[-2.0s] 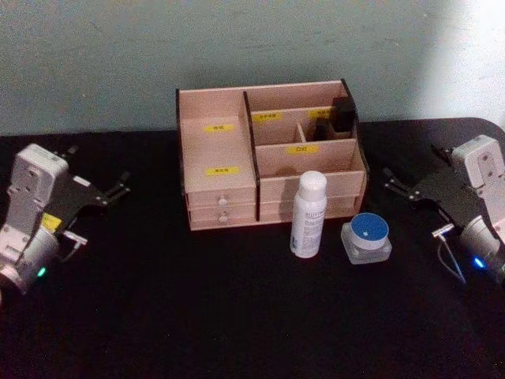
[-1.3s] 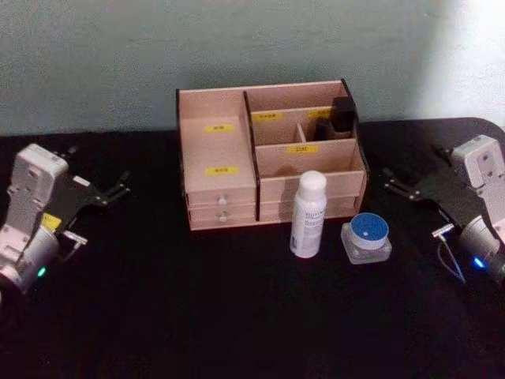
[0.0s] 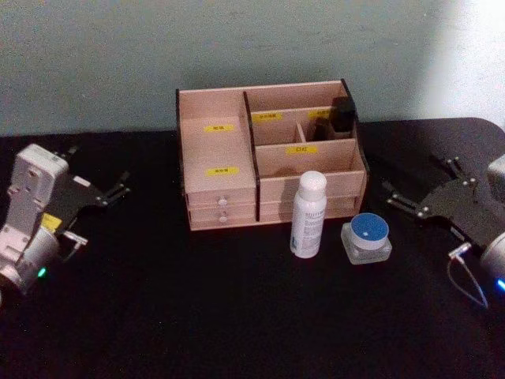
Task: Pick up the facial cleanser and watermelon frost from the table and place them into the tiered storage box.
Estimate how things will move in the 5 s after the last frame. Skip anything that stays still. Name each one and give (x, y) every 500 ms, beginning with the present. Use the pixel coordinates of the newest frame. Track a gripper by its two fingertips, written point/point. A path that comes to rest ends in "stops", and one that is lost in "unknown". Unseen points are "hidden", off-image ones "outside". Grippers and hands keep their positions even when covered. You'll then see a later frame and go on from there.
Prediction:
robot's right gripper: (388, 184)/(433, 155) (353, 216)/(393, 179) (328, 234)/(364, 196) (312, 229)/(345, 195) (302, 224)/(335, 192) (297, 222)/(329, 191) (292, 222)/(324, 192) (291, 221)/(323, 192) (291, 220)/(323, 192) (296, 214)/(316, 197) (297, 214)/(316, 197)

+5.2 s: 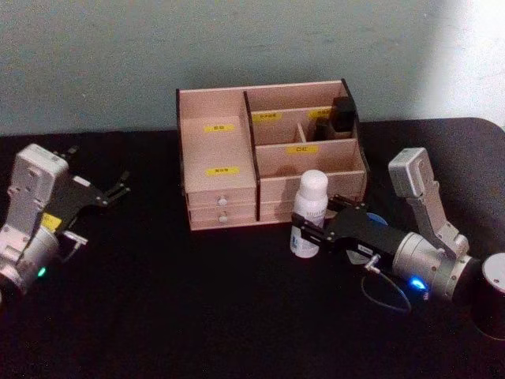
white cylindrical bottle: (309, 214) (318, 175) (326, 136) (310, 109) (296, 99) (291, 99) (287, 102) (284, 104) (284, 113) stops
robot's right gripper: (297, 214)/(316, 197) (306, 202)/(325, 184) (313, 134)/(335, 119) (295, 106)/(318, 92) (282, 96)/(305, 83) (276, 92)/(298, 79) (275, 93)/(297, 81) (272, 102)/(294, 90) (271, 111)/(293, 100) stops

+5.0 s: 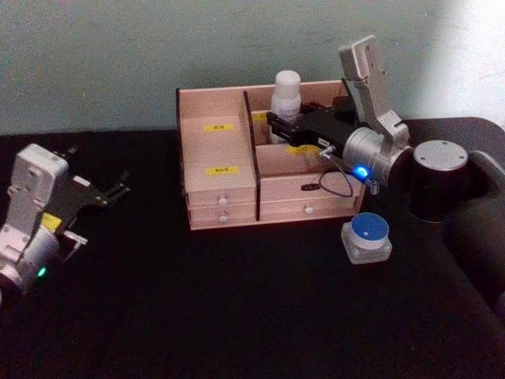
robot's right gripper: (272, 114)/(294, 103) (266, 118)/(301, 99) (269, 113)/(306, 94) (291, 106)/(330, 84) (338, 134)/(378, 109) (364, 184)/(401, 158) (367, 221)/(403, 196) (364, 231)/(399, 206) (360, 237)/(394, 211) (358, 239)/(391, 214) (356, 239)/(389, 215)

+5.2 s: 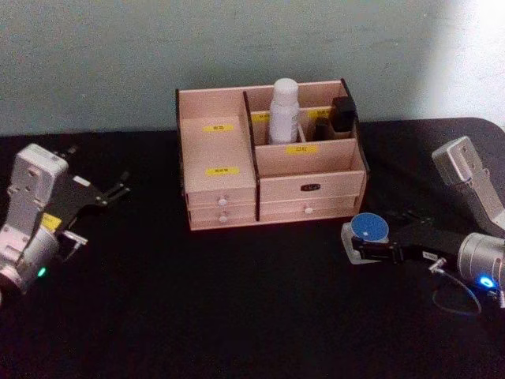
clear jar with blue lid: (366, 238) (366, 238) (366, 238) (366, 238) (367, 238) (365, 236) (353, 228) (324, 207) (292, 178) (262, 156) (242, 150)
robot's right gripper: (356, 240)/(389, 215) (355, 241)/(388, 216) (355, 241)/(389, 216) (357, 239)/(387, 217) (359, 237)/(383, 219) (360, 236)/(383, 218) (351, 231)/(373, 210) (320, 205)/(341, 183) (287, 173)/(307, 150) (255, 155)/(276, 133) (235, 148)/(255, 128)

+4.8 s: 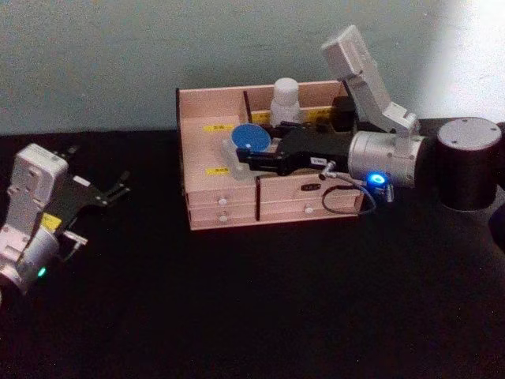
clear jar with blue lid: (247, 151) (234, 148) (226, 147) (224, 149) (223, 151) stops
robot's right gripper: (242, 150)/(262, 129) (228, 146)/(248, 126) (219, 143)/(240, 125) (219, 143)/(240, 126) (215, 148)/(236, 130) (214, 149)/(235, 132) (212, 153)/(239, 130) (212, 154)/(241, 129) (218, 136)/(249, 109) (290, 142)/(322, 117) (421, 94)/(472, 83)

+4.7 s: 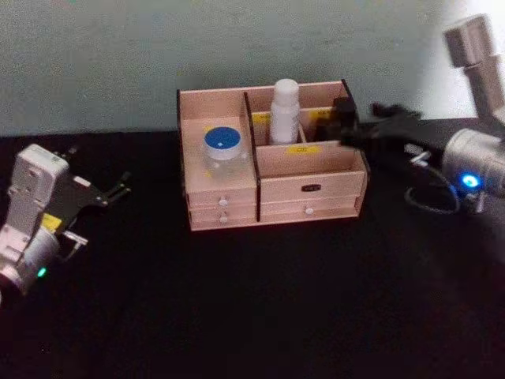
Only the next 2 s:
robot's right gripper: (337, 125)/(376, 106) (431, 128)/(484, 118) (430, 169)/(482, 162) stops

